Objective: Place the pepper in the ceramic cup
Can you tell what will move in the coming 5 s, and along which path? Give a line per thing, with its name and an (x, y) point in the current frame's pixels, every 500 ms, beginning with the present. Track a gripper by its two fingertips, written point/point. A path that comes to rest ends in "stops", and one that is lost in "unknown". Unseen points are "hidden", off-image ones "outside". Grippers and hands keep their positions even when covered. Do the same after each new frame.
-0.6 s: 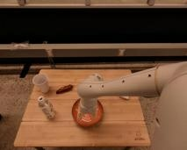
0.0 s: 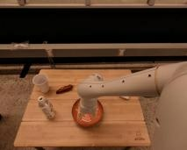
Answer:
robot's right gripper: (78, 118)/(95, 117) (78, 118)/(95, 117) (78, 118)/(95, 117) (78, 118)/(95, 117) (78, 118)/(95, 117) (78, 118)/(95, 117) (76, 116)/(92, 112) (67, 103)/(81, 96) (63, 98)/(75, 89) (61, 95)/(71, 85) (60, 95)/(66, 84)

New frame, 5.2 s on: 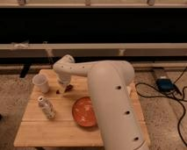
dark red pepper: (65, 89) (65, 89) (65, 87) (57, 84) (51, 80) (52, 78) (51, 76) (44, 75) (37, 74) (33, 73) (32, 74)
robot's right gripper: (60, 95)/(66, 83) (60, 94)/(65, 84) (62, 88)/(64, 86) (55, 85)/(56, 84) (49, 81)/(50, 80) (52, 80)/(53, 79) (49, 77)/(50, 76) (42, 75)/(42, 74) (34, 74)/(35, 74) (28, 76)/(33, 72) (23, 80)/(36, 69)

